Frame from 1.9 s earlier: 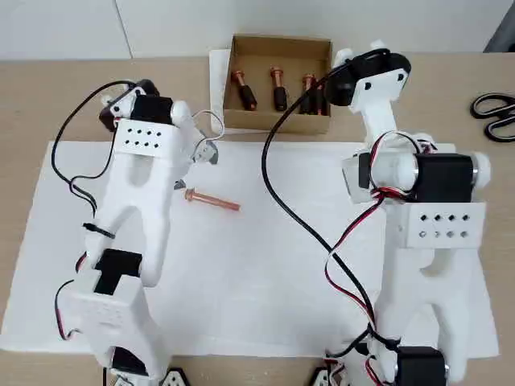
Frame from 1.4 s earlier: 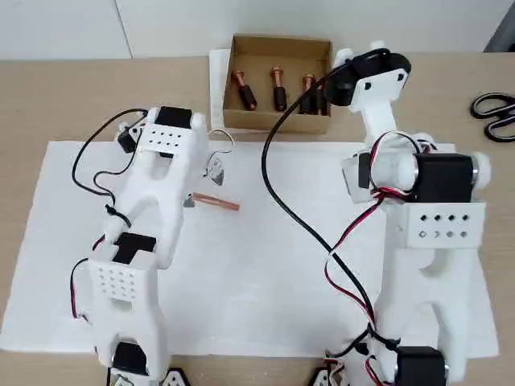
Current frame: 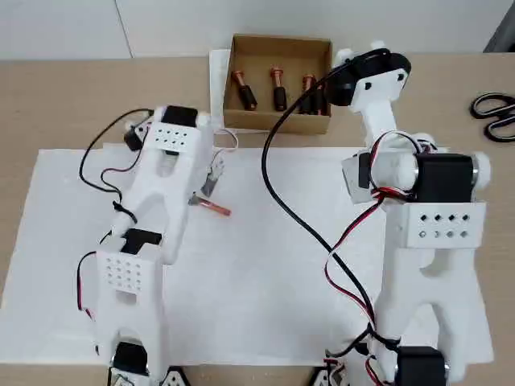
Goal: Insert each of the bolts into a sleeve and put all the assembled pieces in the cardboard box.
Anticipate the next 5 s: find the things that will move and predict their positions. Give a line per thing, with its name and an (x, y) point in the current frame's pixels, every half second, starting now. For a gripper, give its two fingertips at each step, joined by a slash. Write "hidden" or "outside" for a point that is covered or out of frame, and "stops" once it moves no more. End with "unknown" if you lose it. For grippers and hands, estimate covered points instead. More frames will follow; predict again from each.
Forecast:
left gripper: (192, 203)/(207, 195) (192, 194)/(204, 190) (190, 198)/(201, 193) (188, 202)/(199, 197) (186, 206)/(197, 200) (186, 200)/(199, 195) (185, 195)/(200, 190) (180, 204)/(218, 188) (178, 218)/(216, 200) (173, 217)/(202, 201) (172, 216)/(194, 203)

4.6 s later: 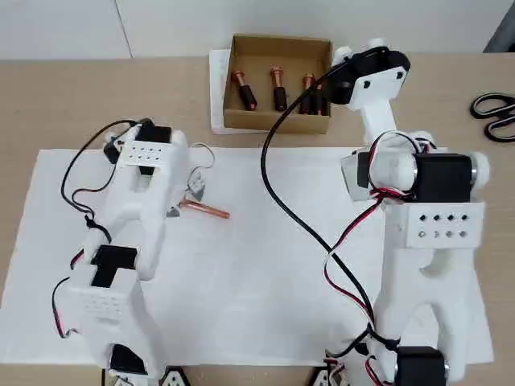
copper bolt: (202, 207) (201, 210) (204, 206) (193, 207) (191, 211) (194, 214) (193, 213) (196, 213) (169, 168) (152, 167) (152, 166)
black sleeve: hidden hidden hidden hidden (367, 159) (367, 159) (367, 159) (367, 159) (389, 184) (373, 175) (303, 162)
left gripper: (172, 216)/(199, 200) (172, 216)/(193, 203) (179, 206)/(194, 198) (179, 199)/(194, 197) (180, 197)/(196, 198) (182, 202)/(199, 205) (183, 204)/(201, 208) (191, 204)/(204, 207) (165, 158)/(177, 160) (146, 159)/(159, 159) (142, 158)/(157, 153)
right gripper: (354, 167)/(373, 163) (354, 167)/(373, 163) (354, 167)/(373, 163) (356, 166)/(375, 161) (357, 165)/(377, 160) (357, 165)/(377, 160) (357, 165)/(377, 160) (357, 165)/(377, 160) (375, 181)/(402, 176) (361, 178)/(384, 173) (291, 162)/(311, 155)

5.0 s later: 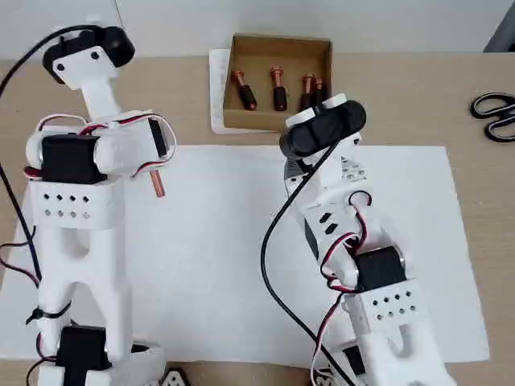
copper bolt: (152, 166) (171, 147) (167, 129) (164, 110) (179, 108) (206, 118) (225, 127) (231, 139) (236, 150) (241, 160) (245, 163)
black sleeve: (303, 162) (295, 165) (283, 173) (271, 181) (265, 188) (264, 194) (263, 198) (262, 199) (262, 200) (260, 202) (256, 204)
left gripper: (142, 158)/(157, 153) (158, 135)/(173, 129) (155, 117)/(172, 112) (153, 99)/(171, 96) (169, 98)/(187, 97) (198, 109)/(214, 109) (218, 119)/(233, 120) (223, 130)/(239, 131) (229, 141)/(245, 141) (234, 152)/(250, 152) (237, 155)/(253, 156)
right gripper: (291, 162)/(311, 155) (282, 163)/(304, 158) (272, 173)/(292, 166) (261, 183)/(279, 174) (256, 190)/(274, 181) (254, 195)/(273, 187) (252, 199)/(272, 191) (252, 201)/(271, 193) (251, 203)/(271, 195) (250, 205)/(269, 196) (246, 208)/(265, 199)

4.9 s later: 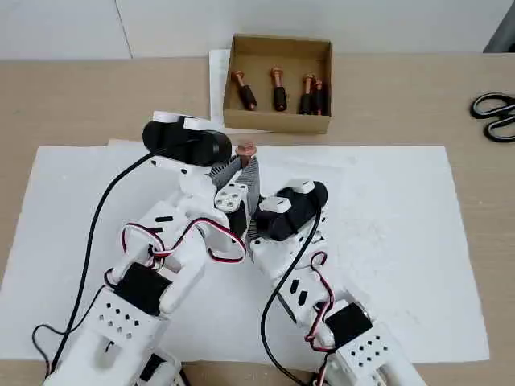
copper bolt: (245, 165) (241, 155) (242, 157) (243, 159) (244, 164) (244, 173) (243, 184) (242, 188) (251, 205) (252, 205) hidden
left gripper: (238, 157)/(254, 158) (233, 147)/(249, 148) (234, 149)/(251, 150) (236, 152)/(252, 152) (236, 156)/(253, 156) (237, 166)/(253, 166) (236, 177)/(253, 178) (234, 181)/(250, 182) (234, 184)/(264, 191) (190, 161)/(221, 163) (144, 187)/(174, 186)
right gripper: (246, 208)/(266, 199) (245, 208)/(265, 199) (245, 209)/(264, 200) (245, 210)/(264, 201) (245, 210)/(264, 202) (244, 211)/(263, 202) (243, 212)/(262, 203) (241, 213)/(260, 204) (243, 211)/(263, 202) (242, 211)/(263, 202) (252, 164)/(271, 157)

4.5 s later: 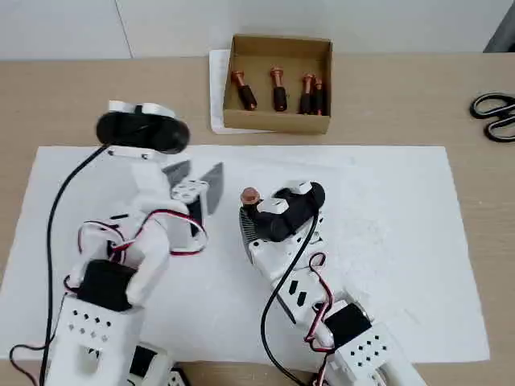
copper bolt: (252, 205) hidden hidden hidden hidden hidden (261, 98) stops
black sleeve: (253, 210) hidden hidden hidden hidden hidden (264, 105) stops
left gripper: (190, 161)/(221, 163) (144, 187)/(174, 186) (98, 212)/(127, 210) (68, 224)/(96, 220) (63, 216)/(92, 212) (57, 208)/(87, 204) (58, 205)/(89, 202) (71, 210)/(101, 209) (84, 215)/(112, 216) (109, 210)/(127, 206) (132, 221)/(145, 220)
right gripper: (242, 211)/(263, 202) (252, 164)/(271, 157) (262, 118)/(279, 112) (267, 89)/(284, 84) (265, 88)/(287, 81) (262, 86)/(290, 78) (277, 98)/(314, 87) (319, 129)/(369, 116) (361, 161)/(424, 145) (335, 192)/(391, 179) (319, 229)/(374, 214)

